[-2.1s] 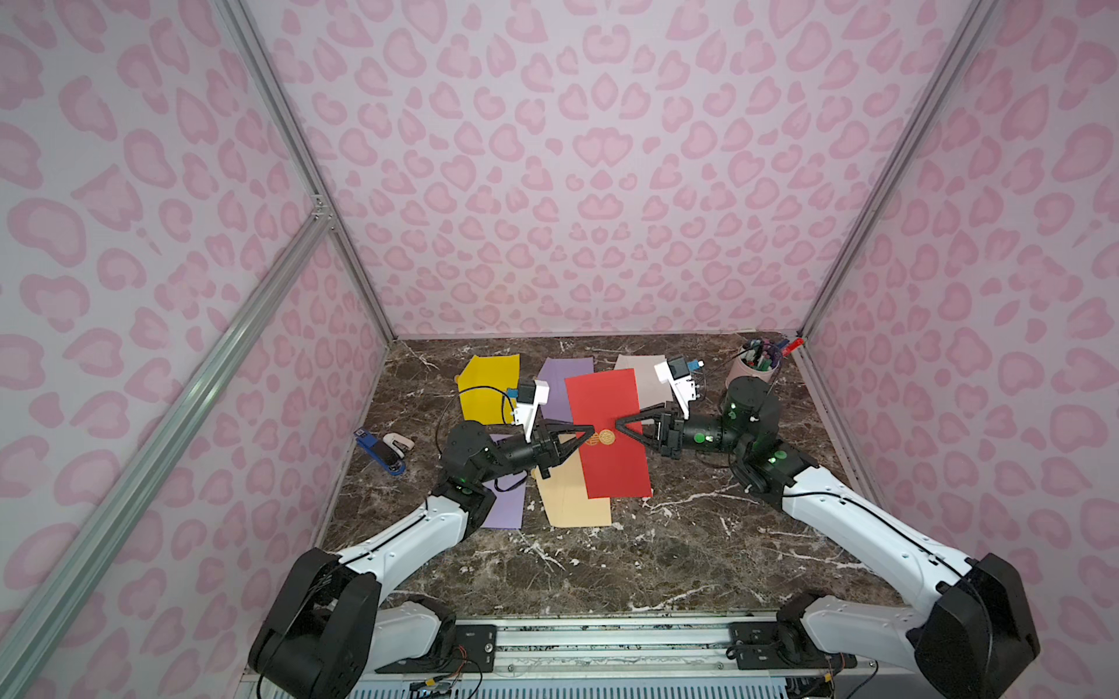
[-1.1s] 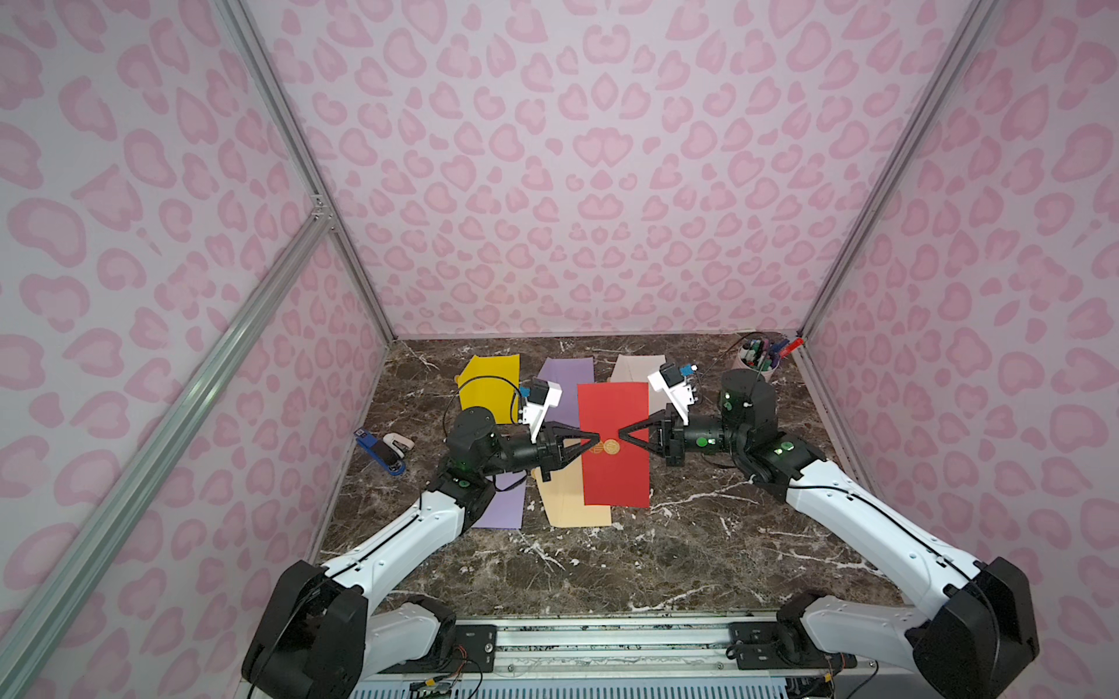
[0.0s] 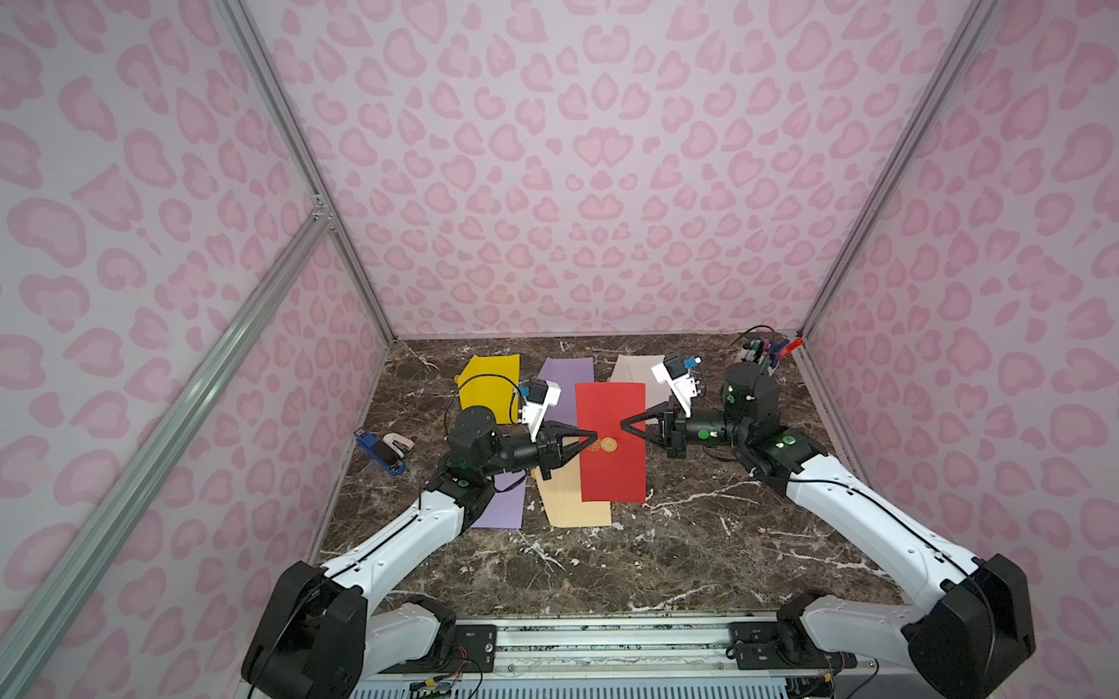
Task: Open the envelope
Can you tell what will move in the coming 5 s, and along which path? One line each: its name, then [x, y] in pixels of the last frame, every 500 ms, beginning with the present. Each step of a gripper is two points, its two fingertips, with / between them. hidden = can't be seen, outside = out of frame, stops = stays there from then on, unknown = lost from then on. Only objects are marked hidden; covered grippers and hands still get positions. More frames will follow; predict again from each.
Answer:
red envelope: [610, 442] [610, 442] [607, 430] [604, 418] [601, 409] [597, 411] [593, 413] [589, 414] [584, 414] stops
robot's left gripper: [595, 435]/[595, 436] [594, 434]/[594, 435] [568, 418]/[584, 429] [570, 429]/[596, 447] [559, 432]/[591, 447] [545, 428]/[579, 440] [533, 428]/[570, 439] [531, 433]/[570, 449] [540, 427]/[578, 443] [521, 424]/[562, 434] [526, 417]/[567, 427]
robot's right gripper: [621, 424]/[622, 424] [622, 424]/[622, 424] [624, 416]/[624, 416] [617, 399]/[617, 399] [609, 393]/[609, 393] [606, 396]/[606, 396] [599, 396]/[599, 396] [600, 398]/[600, 398] [589, 398]/[590, 398] stops

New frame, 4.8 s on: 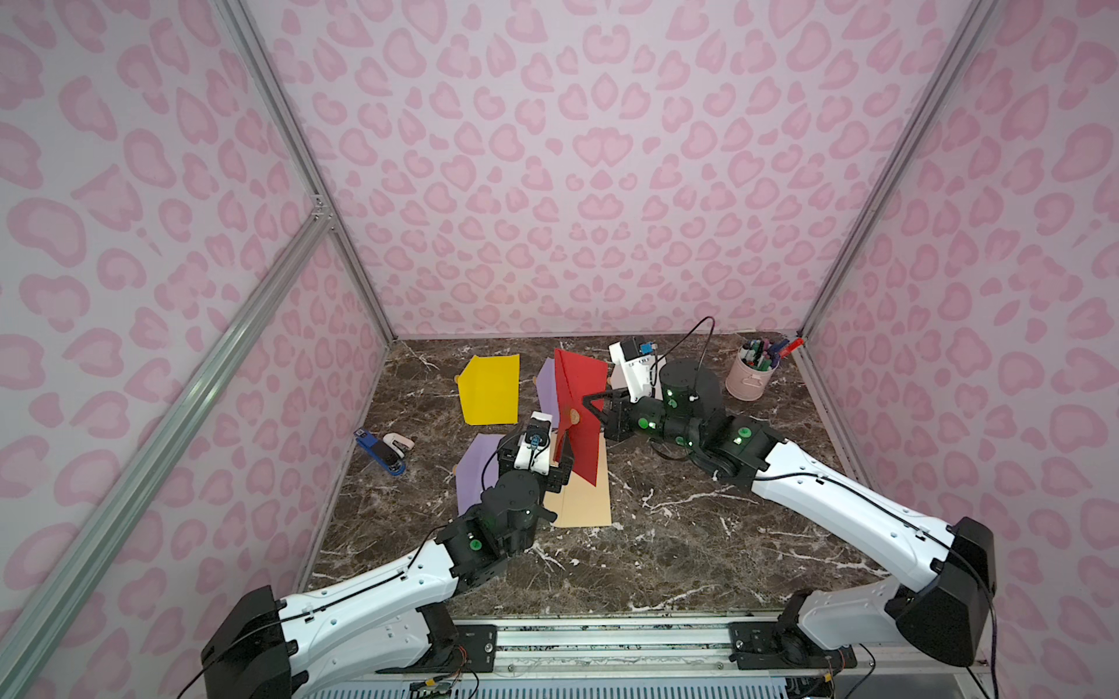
red envelope: [581, 414] [577, 418] [576, 411] [575, 407] [570, 416] [568, 415] [564, 418] [559, 427] [560, 428] [567, 427] [571, 429]
robot's left gripper: [524, 421]/[564, 431] [526, 416]/[566, 425] [536, 427]/[576, 446] [531, 420]/[571, 433] [514, 418]/[556, 426] [508, 416]/[551, 423] [486, 419]/[531, 422] [471, 423]/[518, 423] [485, 422]/[533, 434] [522, 433]/[547, 447] [540, 441]/[541, 442]
robot's right gripper: [583, 401]/[584, 400] [582, 403]/[582, 403] [585, 397]/[585, 397] [579, 397]/[579, 397] [576, 399]/[576, 399] [576, 402]/[576, 402] [579, 407]/[580, 407] [567, 425]/[567, 424] [575, 420]/[575, 420] [588, 410]/[588, 410] [592, 409]/[592, 409]

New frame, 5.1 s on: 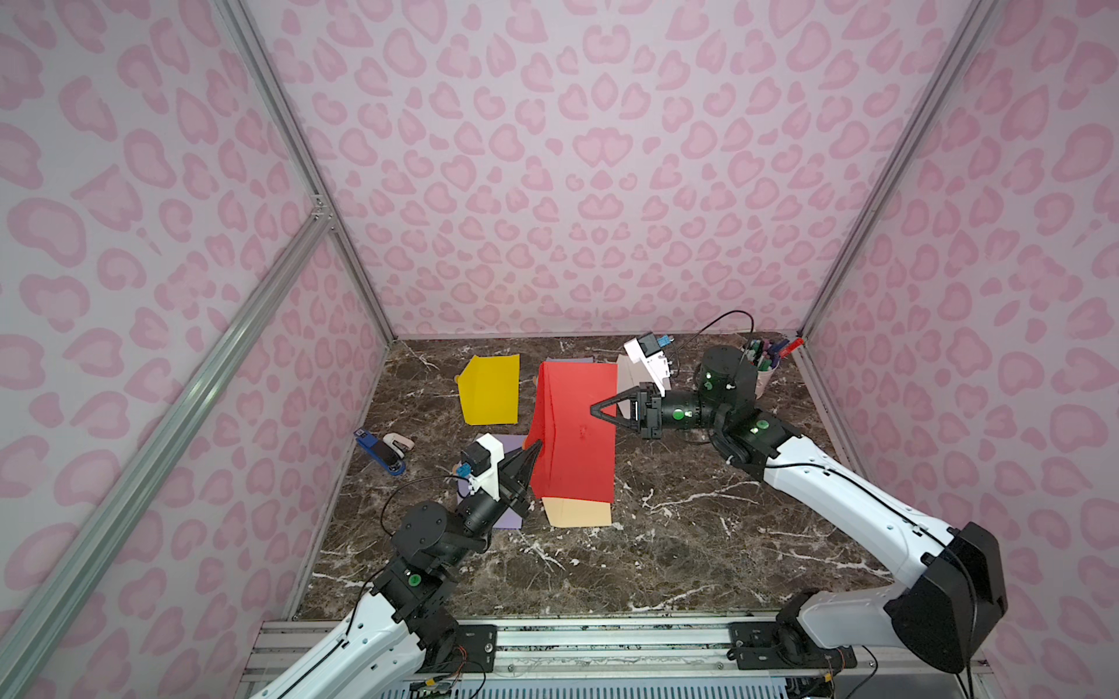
red envelope: [572, 430] [568, 423] [565, 421] [591, 420] [620, 436] [653, 477] [664, 482] stops
robot's left gripper: [542, 442]/[542, 442] [544, 441]/[544, 442] [557, 442]/[558, 443] [573, 429]/[573, 430] [612, 434]/[612, 434] [640, 471]/[640, 470] [643, 477]/[644, 477] [639, 485]/[639, 484] [639, 486]/[642, 482] [639, 480]/[646, 472] [606, 466]/[615, 460]
robot's right gripper: [592, 409]/[592, 409] [590, 408]/[598, 404] [579, 414]/[589, 410] [643, 402]/[665, 400] [667, 397]/[691, 396] [671, 407]/[694, 406] stops

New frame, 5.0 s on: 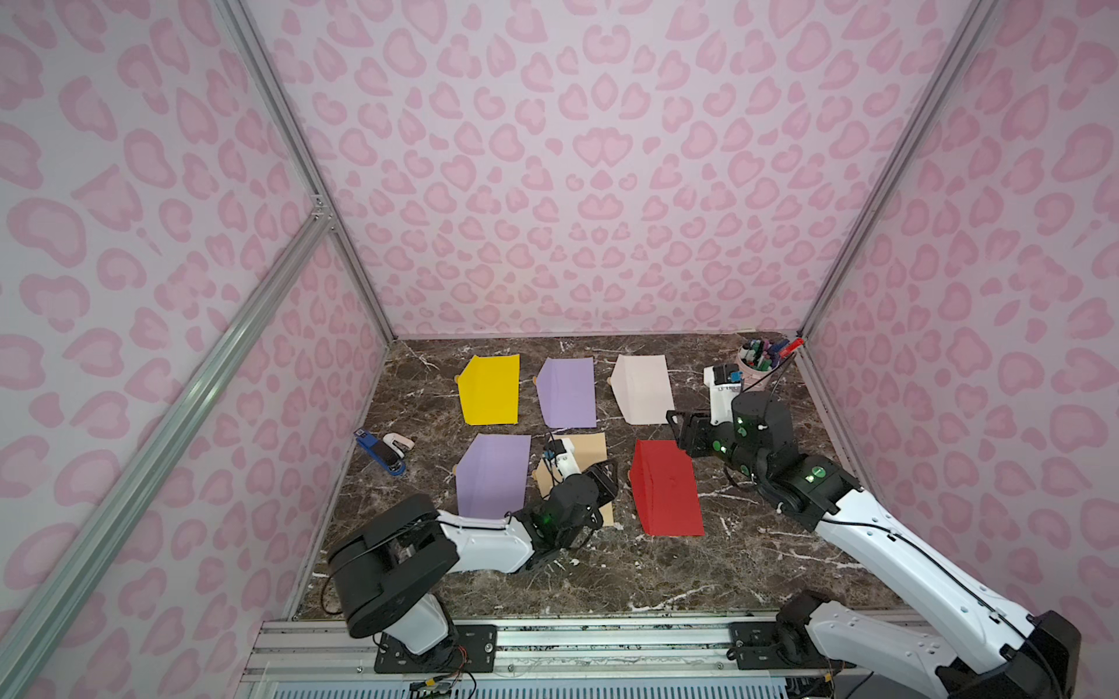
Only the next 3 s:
robot's left gripper: [606, 466]/[615, 460] [438, 430]/[482, 410] [425, 431]/[468, 423] [436, 438]/[478, 435] stops
robot's right gripper: [668, 414]/[692, 412] [683, 422]/[721, 421] [698, 435]/[739, 432] [743, 421]/[784, 426] [744, 434]/[782, 436] [743, 424]/[787, 425] [742, 423]/[788, 425]

